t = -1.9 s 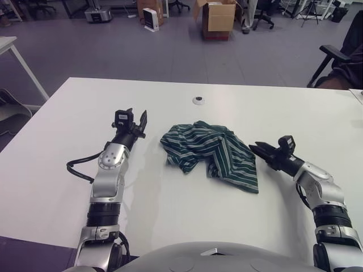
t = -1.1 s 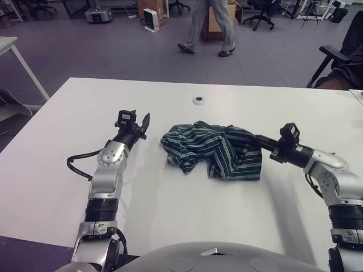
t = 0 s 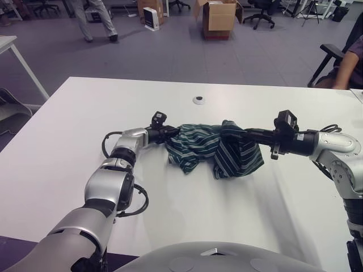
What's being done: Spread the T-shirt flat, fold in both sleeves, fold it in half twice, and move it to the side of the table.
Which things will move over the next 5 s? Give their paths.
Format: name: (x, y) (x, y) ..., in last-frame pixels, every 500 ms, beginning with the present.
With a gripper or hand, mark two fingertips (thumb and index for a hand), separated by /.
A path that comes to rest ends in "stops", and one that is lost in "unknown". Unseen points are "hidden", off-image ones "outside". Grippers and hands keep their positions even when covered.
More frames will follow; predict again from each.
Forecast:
green striped T-shirt: (214, 148) (216, 130) (217, 113) (218, 95) (214, 147) (214, 197) (214, 198) (214, 198) (214, 198) (201, 197) (191, 198)
left gripper: (179, 130)/(179, 133) (170, 103)/(170, 106) (160, 76)/(161, 80) (151, 50)/(152, 53) (153, 143)/(152, 146) (155, 230)/(153, 238) (153, 212)/(152, 227) (153, 187)/(156, 202) (150, 185)/(154, 199) (135, 174)/(141, 187) (146, 159)/(150, 172)
right gripper: (240, 134)/(244, 130) (258, 106)/(262, 101) (276, 77)/(280, 73) (294, 49)/(298, 44) (284, 146)/(285, 142) (282, 235)/(279, 227) (266, 213)/(262, 199) (243, 187)/(241, 172) (240, 190)/(238, 174) (229, 191)/(226, 175) (226, 197)/(222, 180)
human hand: (332, 90)/(335, 94) outside outside outside outside (312, 87)/(308, 89) (310, 85)/(307, 89) (316, 85)/(313, 89) (324, 86)/(321, 89) stops

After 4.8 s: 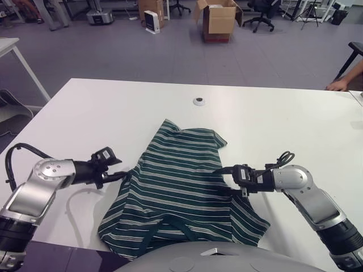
green striped T-shirt: (181, 196) (204, 201) (206, 201) (207, 196) (197, 176) (203, 164) (205, 159) (200, 159) (194, 159) (196, 159) (198, 159)
left gripper: (122, 162)/(129, 173) (183, 155)/(182, 169) (196, 149)/(199, 164) (197, 131)/(201, 141) (161, 122)/(165, 130) (137, 152)/(146, 157) (137, 166)/(148, 170) (137, 167)/(143, 173) (122, 167)/(124, 169) (130, 160)/(132, 162) (138, 153)/(139, 155)
right gripper: (216, 190)/(212, 173) (241, 207)/(237, 192) (259, 159)/(263, 149) (255, 148)/(255, 142) (226, 141)/(225, 127) (220, 138)/(219, 130) (217, 137)/(217, 132) (216, 138)/(215, 132) (221, 141)/(221, 136) (237, 146)/(242, 143) (254, 152)/(262, 150)
human hand: (329, 87)/(326, 90) (322, 83)/(319, 86) (328, 86)/(326, 88) (328, 85)/(325, 88) (327, 85)/(325, 88) (331, 87)/(328, 90) (332, 88)/(329, 90) (330, 87)/(326, 90) (328, 87)/(324, 90) outside outside

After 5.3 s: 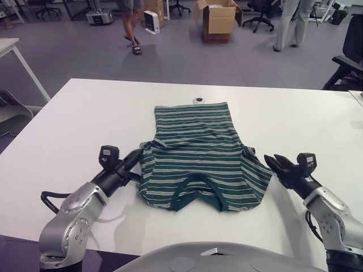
green striped T-shirt: (200, 159) (199, 159) (198, 158) (197, 158) (197, 159) (197, 159) (198, 161) (199, 169) (200, 177) (200, 178) (201, 168)
left gripper: (142, 148)/(144, 150) (154, 158)/(159, 164) (166, 168)/(175, 178) (178, 178)/(190, 193) (173, 158)/(181, 167) (165, 145)/(171, 154) (149, 159)/(159, 185) (148, 182)/(154, 201) (147, 206)/(149, 216) (147, 206)/(147, 211) (149, 172)/(149, 175)
right gripper: (264, 155)/(274, 154) (250, 164)/(258, 162) (236, 173)/(242, 170) (222, 182)/(226, 177) (226, 166)/(231, 161) (235, 162)/(240, 154) (260, 201)/(259, 181) (264, 207)/(264, 193) (268, 213)/(268, 205) (263, 202)/(264, 196) (245, 163)/(248, 155)

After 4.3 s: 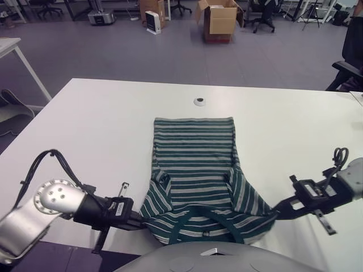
green striped T-shirt: (200, 182) (200, 172) (201, 162) (200, 157) (228, 160) (244, 159) (225, 164) (224, 166) (224, 172) (223, 179) (222, 180)
left gripper: (146, 220)/(146, 225) (148, 186)/(148, 190) (150, 152)/(151, 154) (141, 113)/(146, 114) (126, 97)/(136, 100) (132, 104)/(142, 107) (154, 132)/(159, 142) (183, 178)/(182, 197) (184, 188)/(183, 202) (185, 198)/(184, 206) (187, 189)/(188, 196)
right gripper: (271, 217)/(271, 212) (252, 179)/(254, 171) (234, 141)/(238, 131) (212, 130)/(215, 116) (230, 148)/(233, 132) (239, 135)/(245, 122) (230, 175)/(230, 160) (269, 215)/(263, 196) (269, 217)/(265, 203) (270, 220)/(268, 210) (268, 209)/(268, 202)

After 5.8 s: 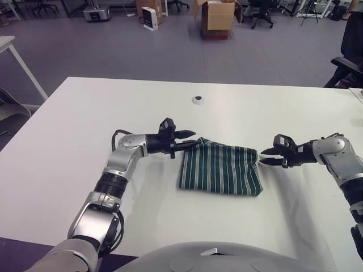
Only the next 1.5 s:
green striped T-shirt: (221, 169) (193, 159) (111, 138) (119, 141)
left gripper: (196, 133)/(200, 142) (170, 145)/(175, 152) (82, 136)/(94, 139) (95, 111)/(109, 111)
right gripper: (259, 161)/(260, 153) (251, 151)/(254, 143) (257, 143)/(263, 137) (267, 114)/(277, 114)

